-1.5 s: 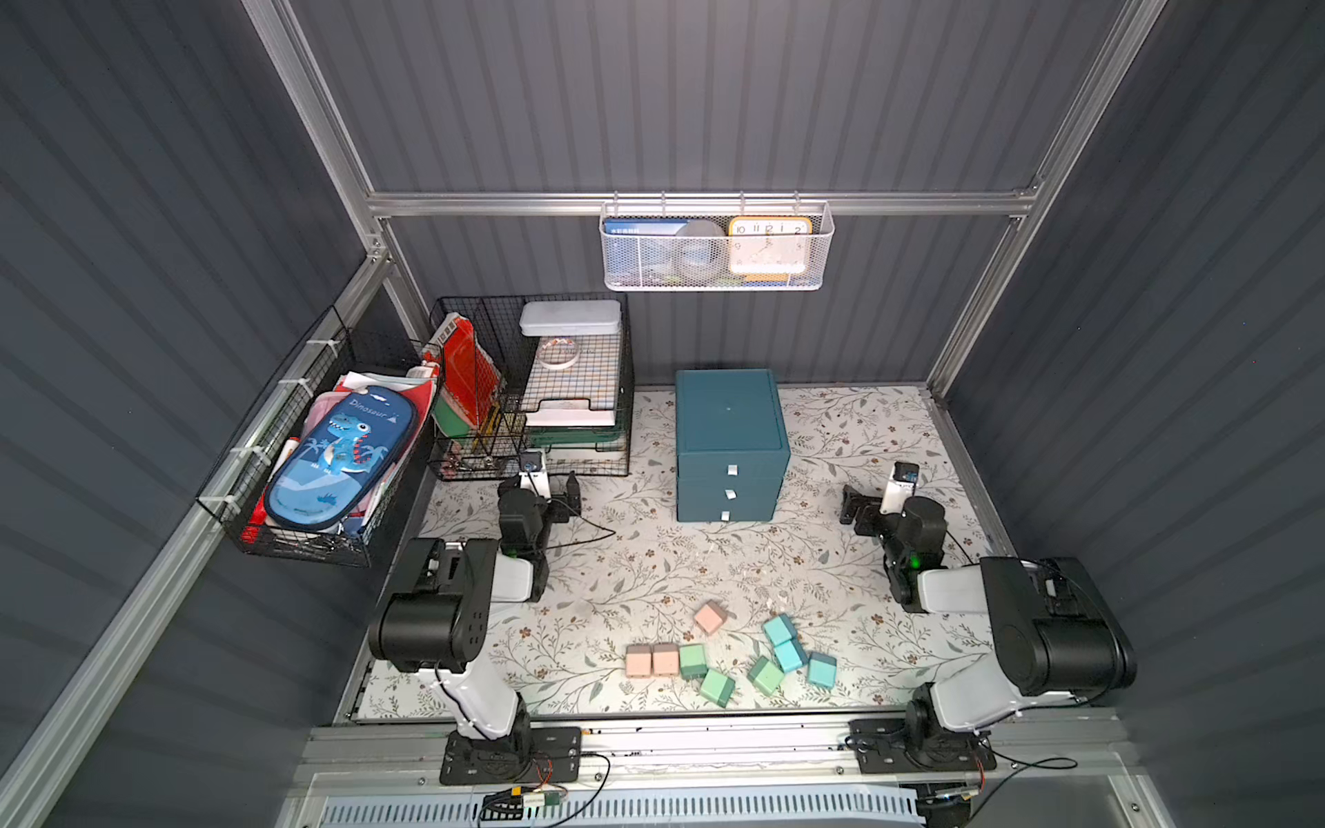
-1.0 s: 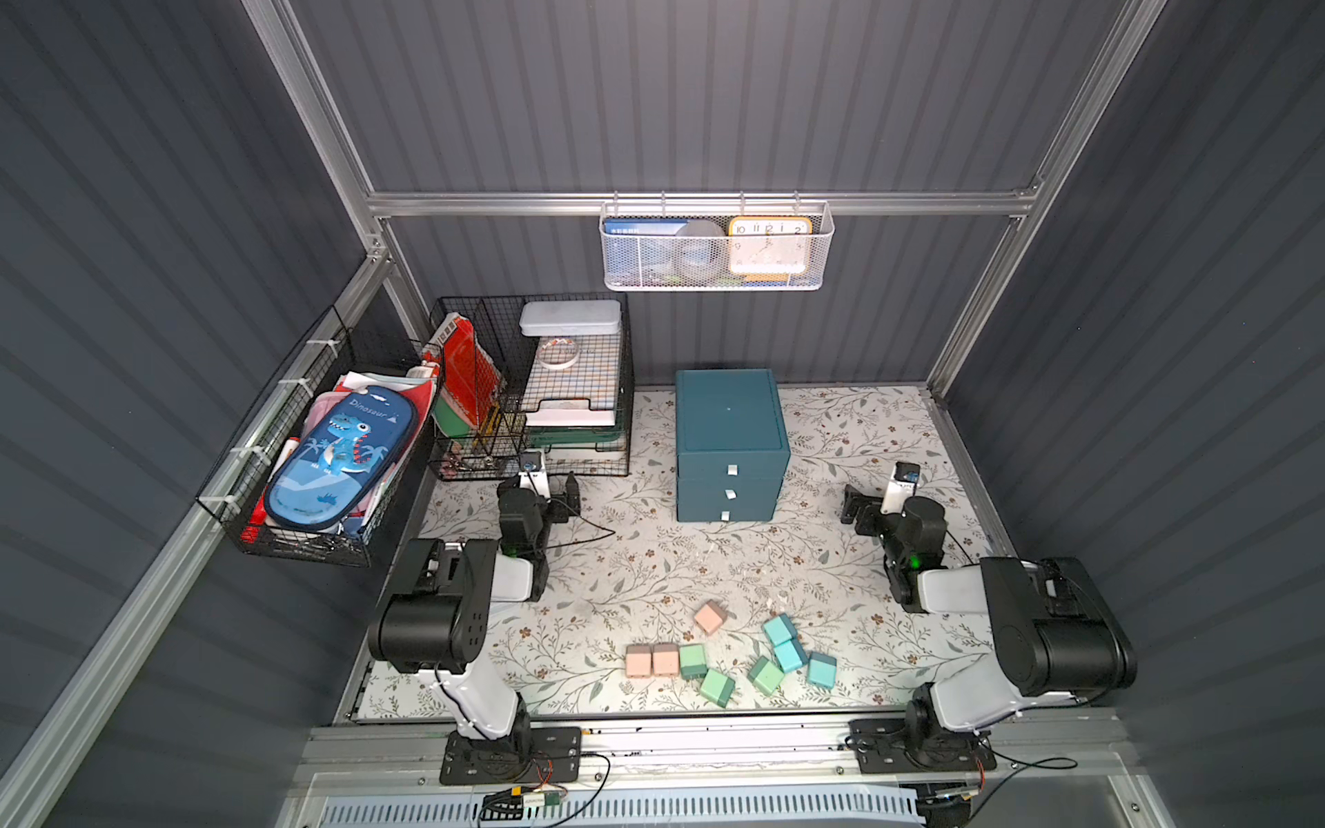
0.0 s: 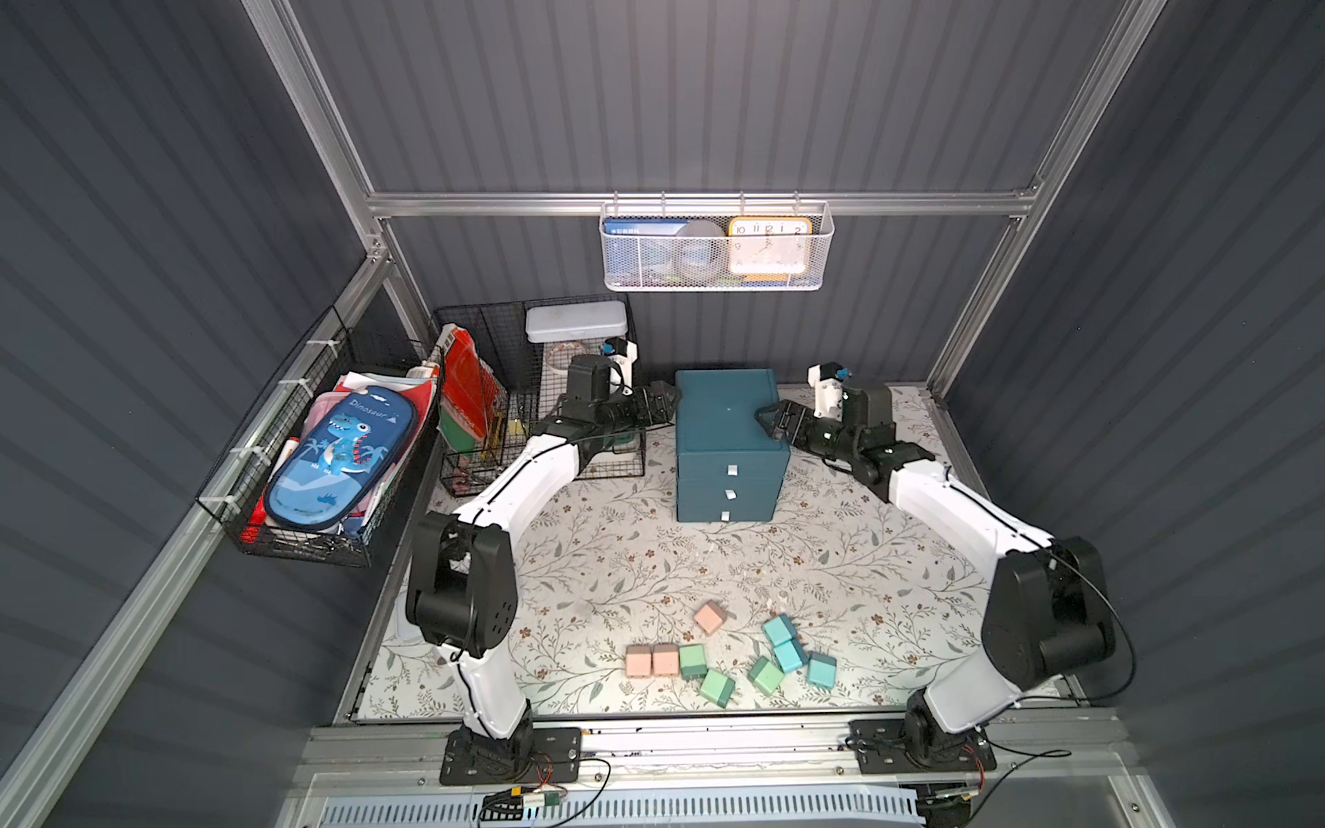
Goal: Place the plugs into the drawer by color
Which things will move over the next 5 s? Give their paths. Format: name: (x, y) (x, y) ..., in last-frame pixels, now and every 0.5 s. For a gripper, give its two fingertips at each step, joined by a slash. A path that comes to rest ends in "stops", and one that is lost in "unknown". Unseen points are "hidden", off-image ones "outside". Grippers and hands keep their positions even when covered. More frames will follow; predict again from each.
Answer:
left gripper: (673, 387)/(677, 408) (688, 413)/(693, 430) (704, 439)/(710, 453) (729, 439)/(735, 451) (723, 414)/(727, 428) (723, 414)/(727, 428) (725, 414)/(729, 428) (723, 413)/(727, 428) (714, 407)/(716, 423) (710, 416)/(712, 433) (708, 416)/(710, 433)
right gripper: (756, 420)/(766, 406) (757, 437)/(766, 424) (757, 453)/(766, 442) (776, 433)/(785, 422) (762, 447)/(768, 439) (768, 454)/(772, 449) (782, 495)/(786, 488) (769, 539)/(773, 527) (722, 628)/(714, 604) (714, 650)/(700, 622) (735, 640)/(724, 609)

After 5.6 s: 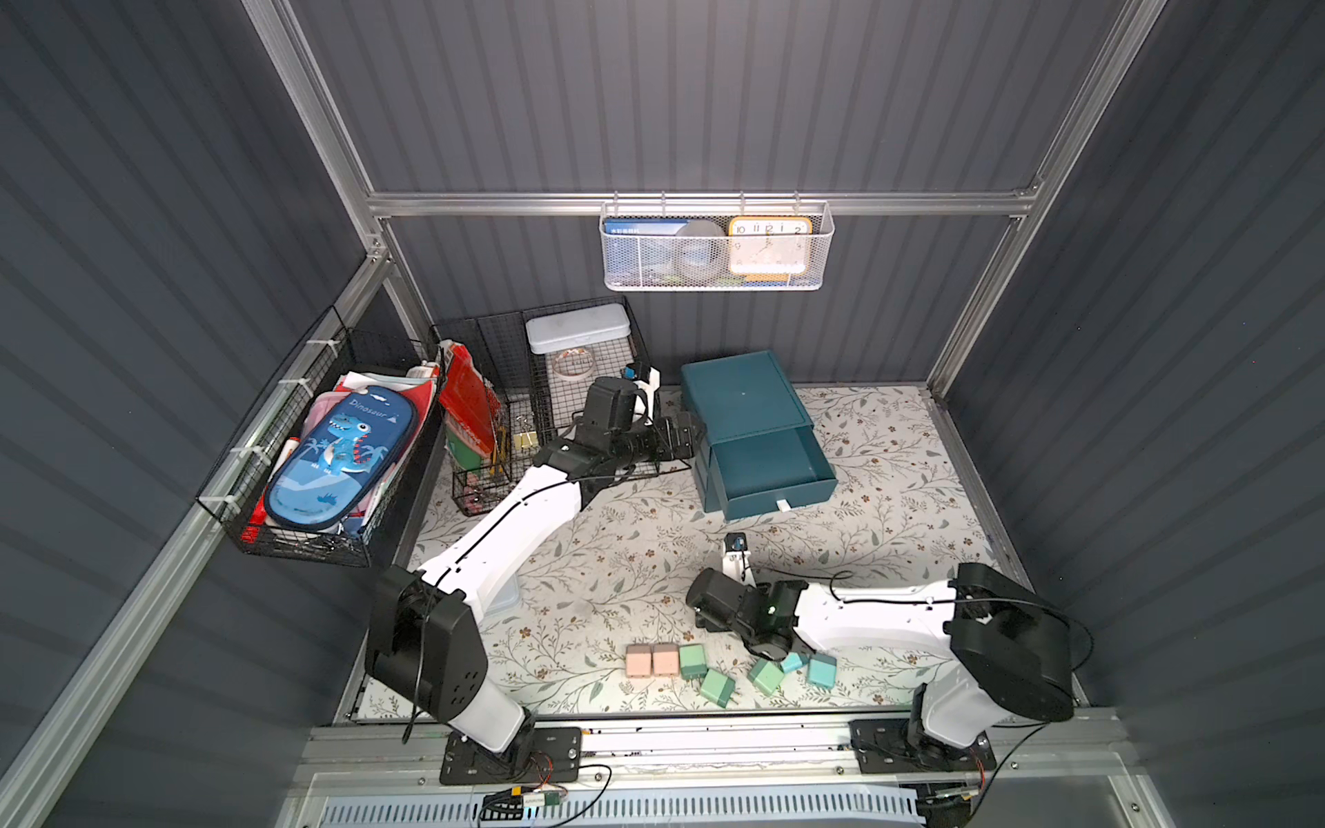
pink plug: (665, 658) (665, 658) (665, 658) (665, 658) (665, 658) (665, 658) (665, 658) (666, 652) (671, 625) hidden hidden
right gripper: (700, 627)/(692, 600) (701, 626)/(691, 603) (719, 602)/(709, 577) (775, 490)/(767, 458) (788, 477)/(782, 451) (787, 472)/(781, 443) (729, 627)/(697, 599) (690, 703)/(662, 682) (685, 660)/(663, 638) (654, 638)/(644, 607) (665, 627)/(656, 602)

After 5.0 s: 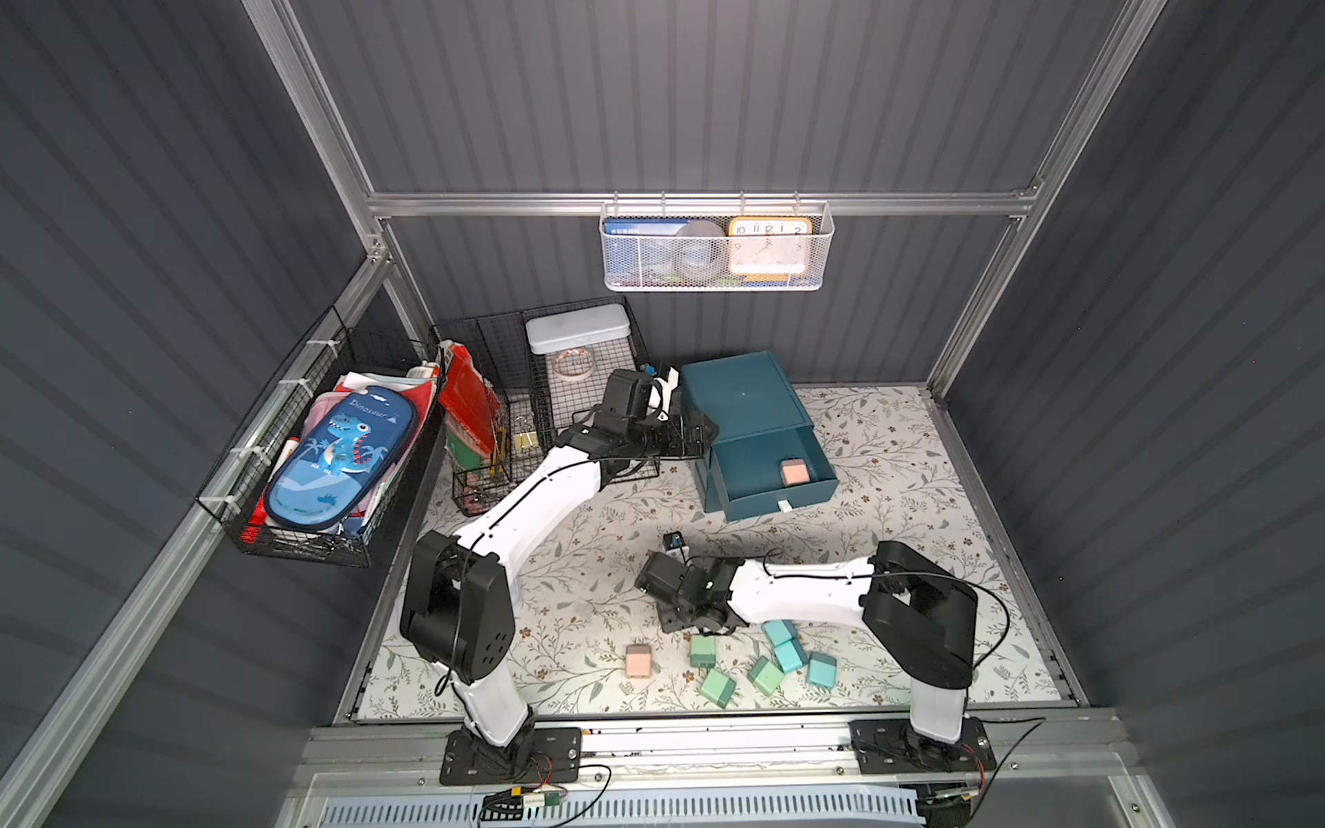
pink plug: hidden (714, 497) hidden hidden (745, 478) stops
pink plug: (638, 660) (638, 660) (638, 660) (638, 660) (638, 660) (638, 660) (638, 651) (638, 636) (634, 632) (637, 628) (684, 560)
right gripper: (665, 627)/(656, 602) (718, 538)/(702, 503) (749, 504)/(737, 474) (772, 477)/(765, 451) (776, 477)/(764, 445) (728, 618)/(704, 590) (689, 693)/(660, 669) (681, 662)/(655, 638) (659, 668)/(634, 643) (653, 656)/(629, 634) (694, 588)/(676, 563)

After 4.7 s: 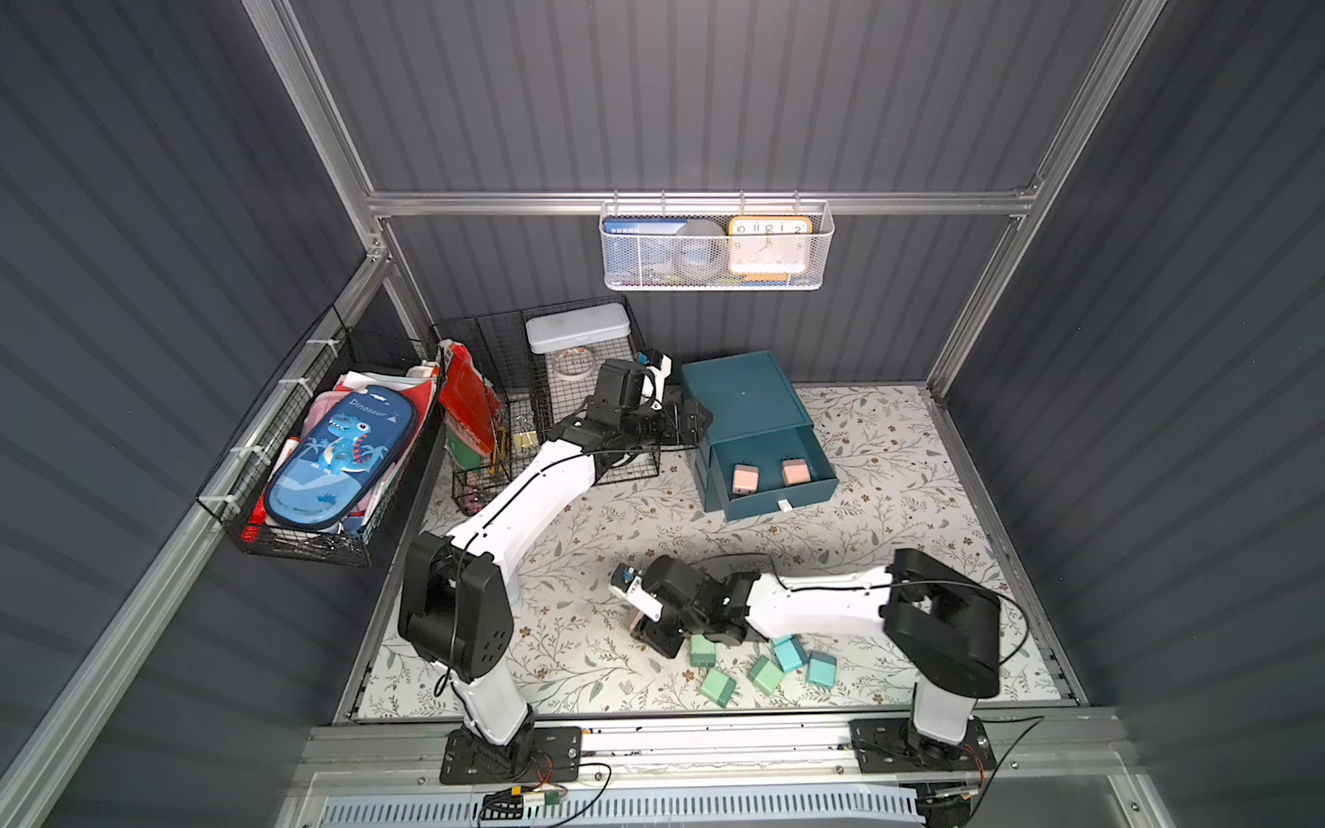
pink plug: (640, 621) (723, 506) hidden hidden (774, 464) (774, 461) (774, 460) hidden hidden hidden hidden
right gripper: (654, 648)/(631, 627) (730, 535)/(715, 507) (759, 479)/(750, 451) (754, 478)/(746, 450) (795, 498)/(779, 467) (791, 522)/(778, 490) (782, 534)/(773, 503) (782, 511)/(774, 487) (781, 488)/(776, 470) (780, 482)/(776, 468) (778, 493)/(775, 481)

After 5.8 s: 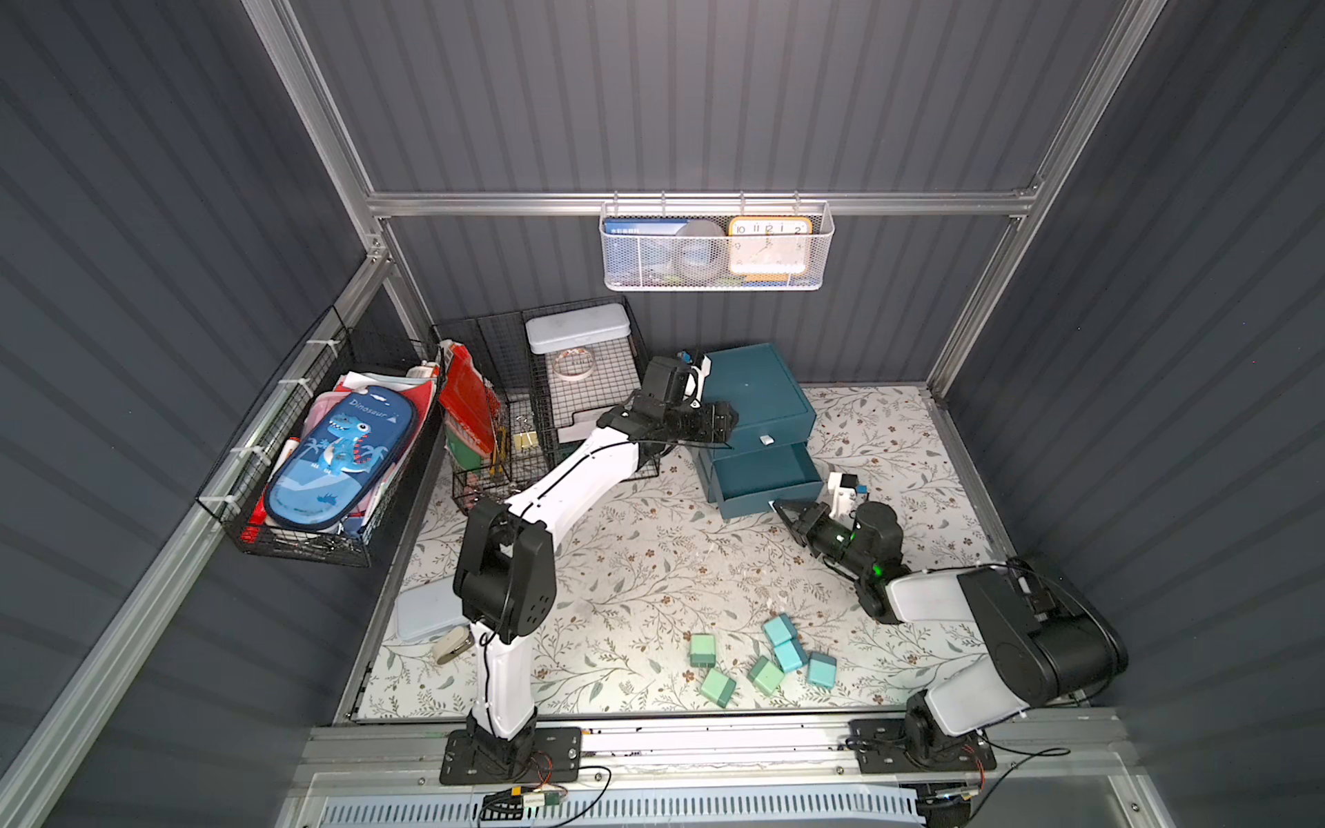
left gripper: (735, 410)/(735, 428) (736, 408)/(736, 428) (737, 408)/(737, 428) (737, 410)/(737, 430) (735, 423)/(735, 442) (735, 429)/(735, 448) stops
right gripper: (776, 511)/(774, 501) (773, 523)/(771, 513) (777, 550)/(773, 537) (785, 592)/(777, 573) (786, 661)/(780, 626) (763, 645)/(757, 612) (736, 626)/(731, 595) (742, 640)/(732, 607) (748, 646)/(737, 616) (763, 614)/(753, 585) (785, 508)/(777, 480)

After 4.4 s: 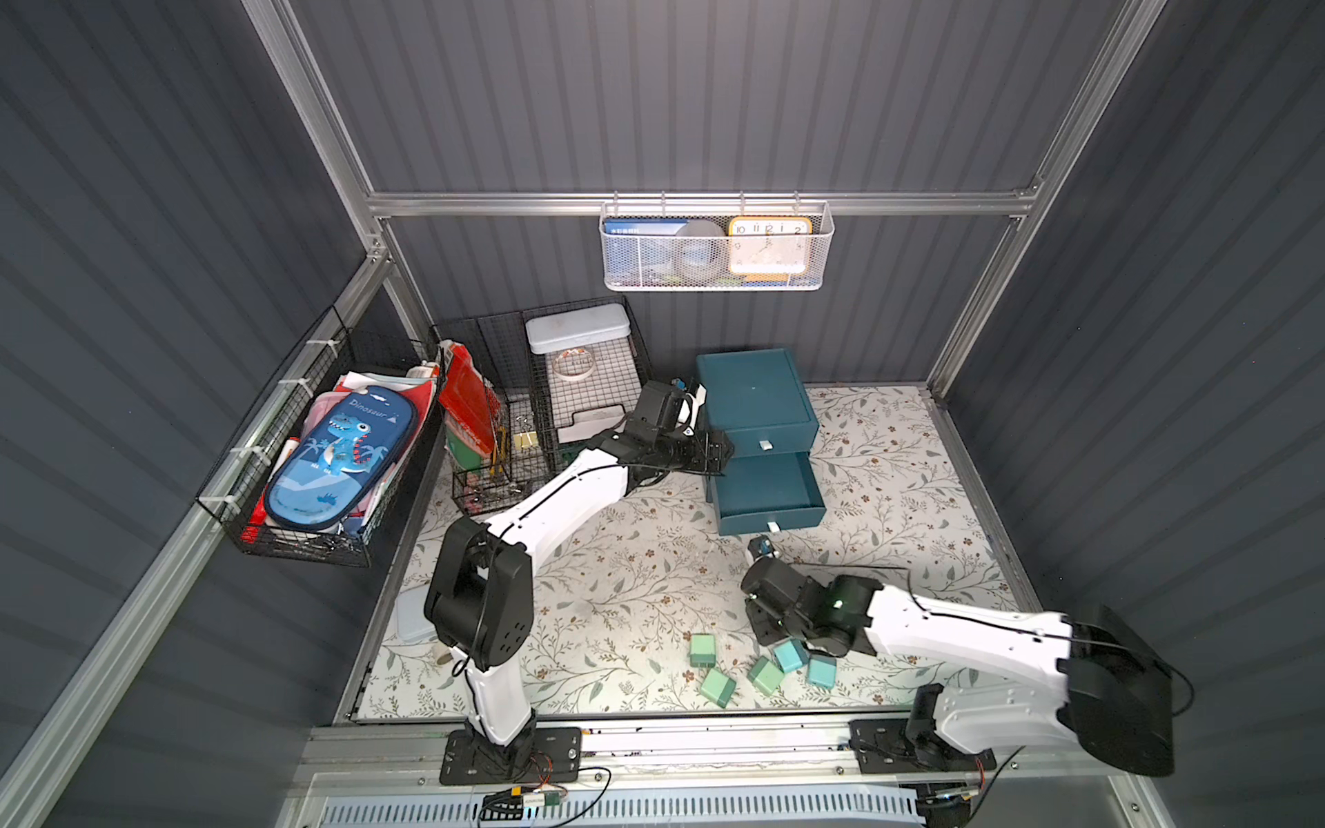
blue plug: (789, 654) (789, 654) (789, 654) (789, 654) (789, 654) (789, 654) (787, 649) (783, 633) (769, 600) (764, 593) (762, 590)
right gripper: (758, 640)/(747, 611) (785, 509)/(776, 480) (787, 505)/(780, 478) (785, 506)/(779, 478) (792, 532)/(784, 498) (811, 667)/(796, 630) (803, 696)/(790, 661) (789, 671)/(783, 640) (778, 631)/(775, 594) (778, 605)/(776, 571) (781, 588)/(772, 555)

